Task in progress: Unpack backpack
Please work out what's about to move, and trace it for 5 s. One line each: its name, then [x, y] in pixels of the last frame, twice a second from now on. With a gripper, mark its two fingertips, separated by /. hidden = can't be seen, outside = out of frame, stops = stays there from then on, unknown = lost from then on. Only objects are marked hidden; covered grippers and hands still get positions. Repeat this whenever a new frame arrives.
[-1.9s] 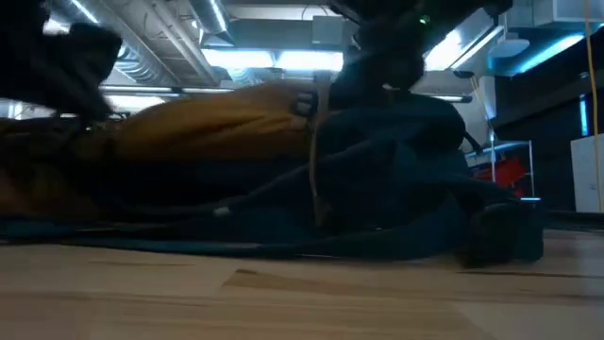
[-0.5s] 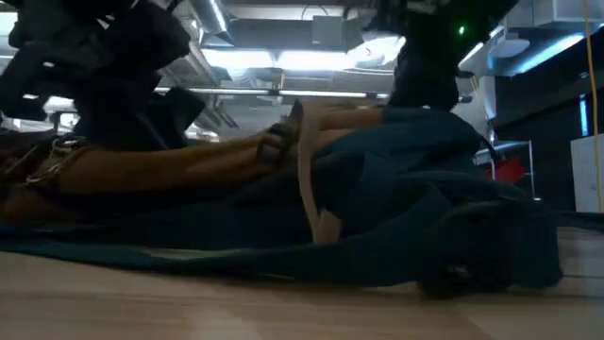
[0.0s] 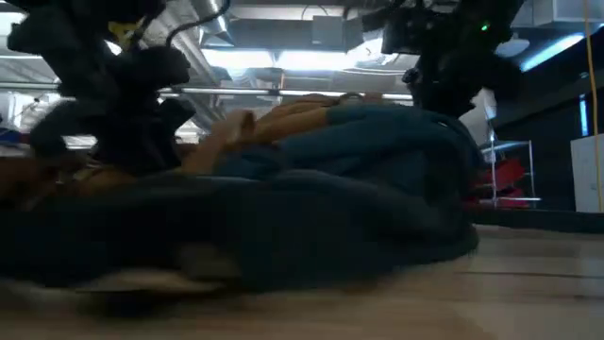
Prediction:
teal and mustard backpack: [243, 185] [307, 168] [307, 168] [301, 168] [295, 168] [277, 172] [291, 167] [287, 167] [290, 170] [316, 172] [320, 172]
left gripper: [175, 187]/[146, 189] [189, 149]/[175, 154] [231, 80]/[219, 76] [208, 123]/[192, 121] [184, 165]/[165, 165] [175, 175]/[158, 177] [198, 94]/[190, 95] [179, 113]/[167, 115] [165, 144]/[154, 148] [146, 153]/[139, 161] [180, 91]/[170, 96]
right gripper: [427, 132]/[442, 134] [401, 109]/[413, 113] [392, 107]/[405, 112] [395, 109]/[407, 114] [399, 110]/[410, 115] [390, 115]/[398, 120] [444, 146]/[455, 149] [440, 153]/[452, 156] [411, 150]/[423, 156] [399, 149]/[411, 159] [397, 113]/[404, 119]

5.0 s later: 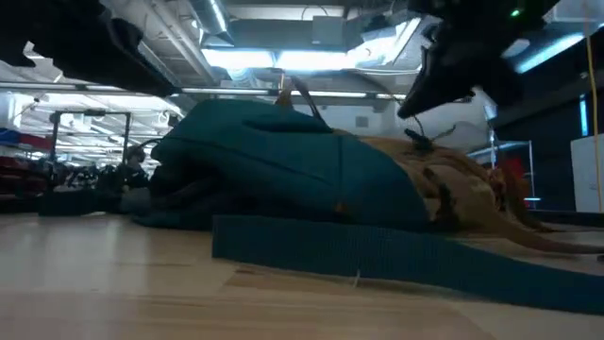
teal and mustard backpack: [320, 172] [320, 172] [320, 172] [320, 172] [318, 172] [314, 172] [310, 172] [307, 172] [307, 172] [306, 173] [246, 174]
left gripper: [180, 91]/[170, 96] [204, 124]/[195, 132] [209, 130]/[198, 139] [193, 107]/[183, 116] [179, 102]/[168, 113] [191, 100]/[180, 112] [204, 98]/[192, 110] [223, 80]/[212, 91] [218, 94]/[208, 103] [218, 93]/[208, 102] [226, 75]/[216, 85]
right gripper: [397, 113]/[404, 119] [425, 131]/[432, 135] [412, 129]/[419, 133] [382, 121]/[388, 125] [368, 122]/[375, 128] [369, 132]/[379, 137] [371, 143]/[382, 147] [346, 103]/[354, 109] [387, 88]/[394, 93] [438, 148]/[448, 152] [401, 151]/[413, 156]

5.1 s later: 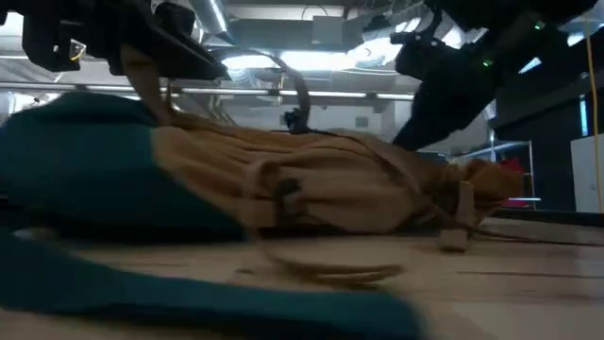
teal and mustard backpack: [231, 174] [216, 174] [211, 174] [206, 174] [176, 175] [160, 175] [159, 175] [190, 174] [206, 174] stops
left gripper: [228, 71]/[218, 80] [213, 106]/[202, 118] [204, 113]/[191, 122] [198, 112]/[185, 121] [197, 103]/[186, 114] [198, 98]/[187, 112] [198, 98]/[187, 112] [197, 82]/[188, 93] [192, 74]/[184, 82] [192, 76]/[182, 80] [205, 74]/[195, 79]
right gripper: [389, 148]/[402, 154] [376, 142]/[387, 147] [411, 144]/[421, 148] [474, 181]/[498, 183] [458, 176]/[479, 181] [443, 168]/[462, 173] [441, 167]/[461, 173] [446, 175]/[464, 180] [412, 161]/[425, 166] [379, 148]/[388, 153] [372, 148]/[382, 153]

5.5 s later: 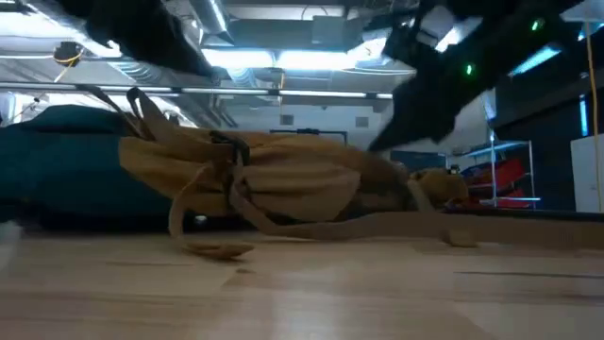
teal and mustard backpack: [203, 174] [210, 171] [225, 166] [239, 163] [236, 159] [235, 156] [288, 154] [288, 154] [299, 159] [334, 168] [354, 174]
left gripper: [217, 73]/[207, 77] [195, 79]/[183, 84] [194, 87]/[176, 92] [193, 93]/[175, 98] [174, 97]/[157, 102] [151, 100]/[137, 107] [148, 108]/[134, 115] [130, 109]/[116, 117] [131, 142]/[117, 150] [160, 154]/[148, 162] [171, 159]/[159, 168]
right gripper: [366, 149]/[376, 153] [355, 133]/[363, 139] [358, 130]/[368, 137] [366, 127]/[377, 134] [396, 146]/[409, 152] [428, 164]/[442, 169] [410, 119]/[424, 123] [341, 61]/[355, 66] [316, 69]/[330, 74] [307, 98]/[321, 102] [302, 127]/[316, 132]

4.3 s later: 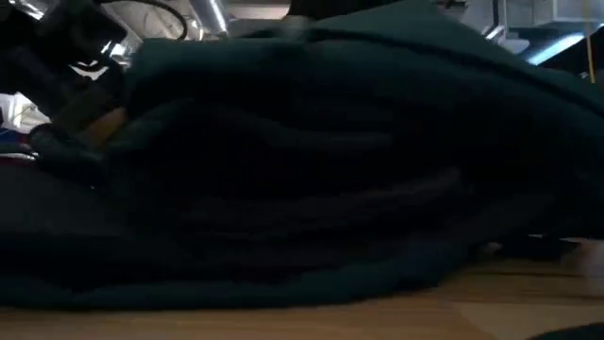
teal and mustard backpack: [326, 165] [351, 173] [360, 176] [363, 177] [363, 177] [371, 181] [384, 187] [396, 194] [388, 194] [392, 194] [397, 193]
left gripper: [156, 151]/[142, 160] [170, 160]/[158, 168] [173, 158]/[161, 167] [174, 158]/[162, 166] [174, 158]/[162, 166] [174, 158]/[162, 166] [174, 158]/[162, 167] [174, 159]/[162, 167] [175, 159]/[164, 167] [215, 139]/[203, 148] [238, 133]/[226, 143]
right gripper: [307, 85]/[321, 90] [307, 123]/[321, 127] [293, 136]/[307, 141] [282, 143]/[296, 148] [277, 144]/[291, 149] [271, 149]/[285, 153] [263, 156]/[277, 160] [255, 162]/[269, 167] [251, 166]/[266, 171] [253, 152]/[267, 157] [251, 137]/[266, 142]

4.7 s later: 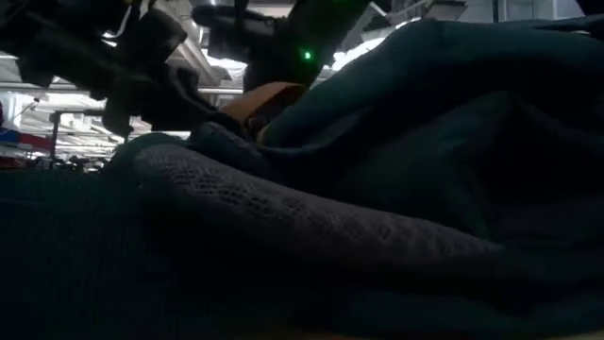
teal and mustard backpack: [396, 194] [397, 193] [398, 193] [380, 187] [361, 182] [367, 187] [388, 194] [401, 194] [400, 194] [397, 194] [394, 194]
left gripper: [241, 126]/[229, 135] [236, 138]/[223, 148] [231, 151]/[217, 161] [221, 151]/[207, 161] [212, 151]/[197, 161] [214, 139]/[201, 148] [225, 96]/[213, 105] [264, 56]/[254, 65] [313, 69]/[301, 80] [309, 79]/[294, 90] [304, 90]/[287, 100]
right gripper: [255, 142]/[269, 146] [249, 135]/[264, 139] [243, 127]/[260, 132] [286, 106]/[301, 111] [328, 84]/[342, 89] [372, 51]/[385, 56] [394, 25]/[404, 31] [377, 25]/[387, 29] [367, 28]/[378, 32] [375, 30]/[387, 34] [384, 32]/[395, 36]

